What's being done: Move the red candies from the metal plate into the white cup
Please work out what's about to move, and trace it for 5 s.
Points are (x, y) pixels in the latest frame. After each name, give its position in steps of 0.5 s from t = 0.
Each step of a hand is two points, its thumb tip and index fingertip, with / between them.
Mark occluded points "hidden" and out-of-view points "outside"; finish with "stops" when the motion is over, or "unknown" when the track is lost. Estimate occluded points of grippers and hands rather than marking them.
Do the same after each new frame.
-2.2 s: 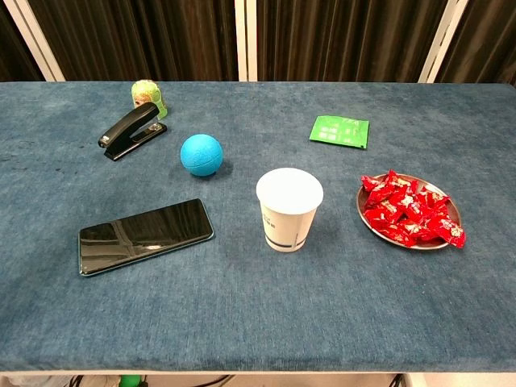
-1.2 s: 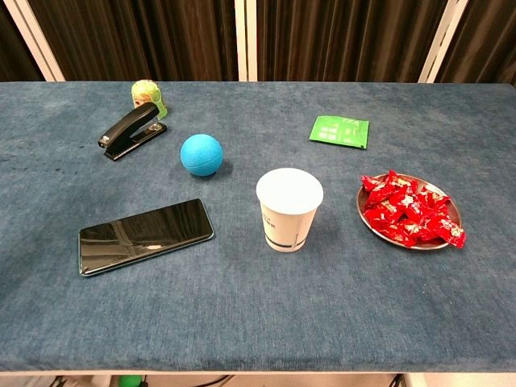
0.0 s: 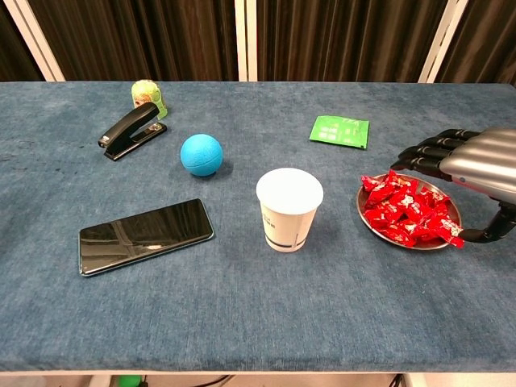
red wrapped candy: (416, 210) (416, 211) (412, 209) (413, 208) (415, 207) (417, 206) (416, 206) (416, 203) (419, 182) (399, 154) (365, 131)
red wrapped candy: (448, 231) (445, 230) (438, 224) (436, 218) (436, 215) (437, 212) (438, 209) (440, 202) (438, 181) (421, 150) (392, 125)
red wrapped candy: (404, 200) (405, 201) (400, 199) (398, 199) (399, 203) (401, 208) (401, 210) (402, 211) (407, 214) (412, 217) (417, 219)
silver and black robot hand: (460, 235)/(392, 167) (453, 238)/(388, 173) (442, 231)/(385, 173) (434, 229)/(381, 179) (430, 229)/(389, 187) (428, 228)/(399, 193) (425, 224)/(405, 197) (424, 215)/(407, 196) (425, 192)/(412, 177) (407, 163)/(394, 147) (376, 139)/(361, 122)

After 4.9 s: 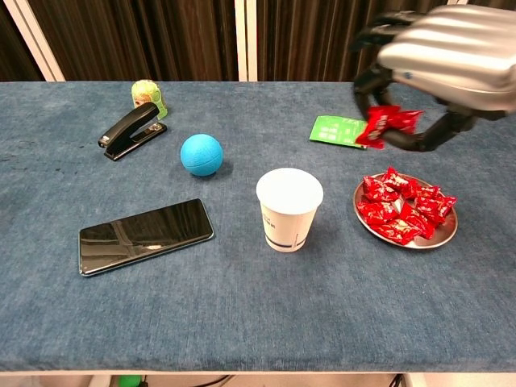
red wrapped candy: (374, 127) (306, 156) (277, 172) (282, 183) (289, 184) (289, 191) (287, 209) stops
red wrapped candy: (401, 121) (332, 148) (301, 164) (303, 176) (310, 176) (313, 176) hidden hidden hidden hidden hidden
silver and black robot hand: (385, 135)/(370, 119) (318, 164)/(302, 147) (286, 179)/(272, 164) (291, 190)/(274, 174) (298, 189)/(282, 176) (300, 186)/(282, 174) (301, 179)/(276, 163) (374, 157)/(336, 124) (430, 175)/(389, 137) (445, 207)/(408, 177) (443, 217)/(413, 192)

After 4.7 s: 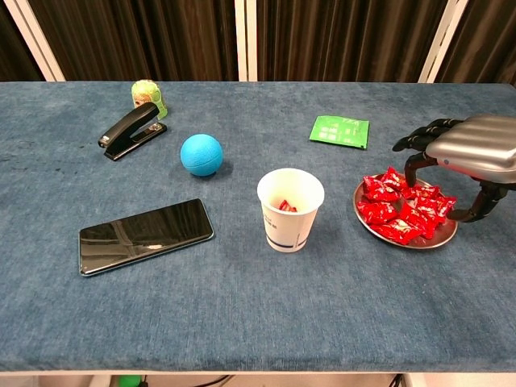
red wrapped candy: (428, 207) (427, 207) (429, 207) (429, 203) (396, 166) (328, 161) (300, 195) (302, 210) stops
silver and black robot hand: (448, 214)/(411, 185) (439, 218)/(413, 196) (437, 218)/(419, 199) (436, 212)/(421, 195) (404, 174)/(388, 157) (336, 168)/(320, 152) (310, 180)/(276, 156) (350, 169)/(314, 143) (384, 178)/(359, 160) (396, 196)/(376, 182) (398, 204)/(381, 189)

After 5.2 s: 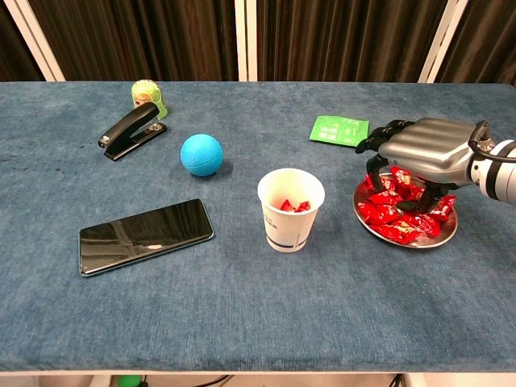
red wrapped candy: (385, 198) (387, 198) (378, 180) (343, 152) (302, 178) (288, 201) stops
silver and black robot hand: (397, 206)/(381, 190) (394, 206)/(381, 190) (385, 189)/(374, 172) (349, 161)/(336, 144) (310, 182)/(287, 159) (322, 183)/(268, 136) (402, 179)/(362, 141) (436, 214)/(404, 185) (443, 231)/(415, 206) (436, 231)/(413, 210) (433, 231)/(415, 213)

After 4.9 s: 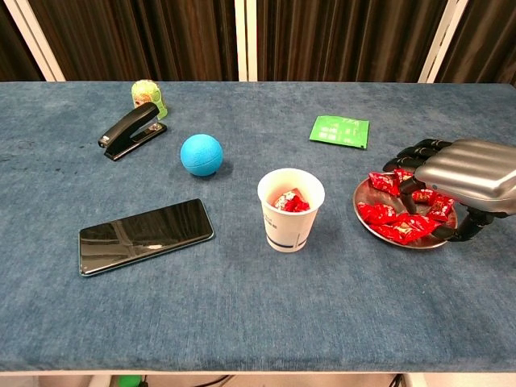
red wrapped candy: (420, 223) (421, 221) (420, 179) (335, 158) (288, 187) (279, 193) stops
silver and black robot hand: (433, 231)/(414, 213) (433, 227)/(419, 213) (435, 188)/(415, 170) (350, 164)/(331, 149) (314, 179)/(277, 154) (355, 160)/(317, 130) (396, 154)/(367, 128) (396, 177)/(374, 158) (399, 188)/(381, 172) (401, 196)/(381, 178) (391, 199)/(380, 184)

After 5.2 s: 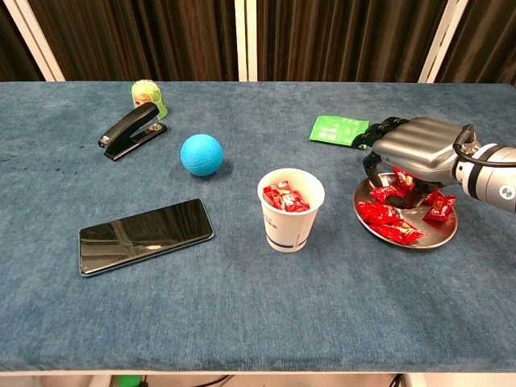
red wrapped candy: (387, 192) (373, 169) (307, 166) (284, 190) (284, 185) stops
red wrapped candy: (385, 214) (385, 214) (385, 214) (385, 214) (385, 214) (384, 214) (384, 214) (392, 212) (401, 206) (401, 204) (402, 201)
silver and black robot hand: (388, 200)/(380, 186) (375, 177)/(365, 162) (313, 173)/(297, 156) (308, 182)/(279, 160) (359, 170)/(325, 142) (401, 201)/(374, 179) (399, 220)/(375, 202) (404, 220)/(387, 205) (411, 215)/(394, 200) (412, 214)/(394, 198) (410, 208)/(398, 194)

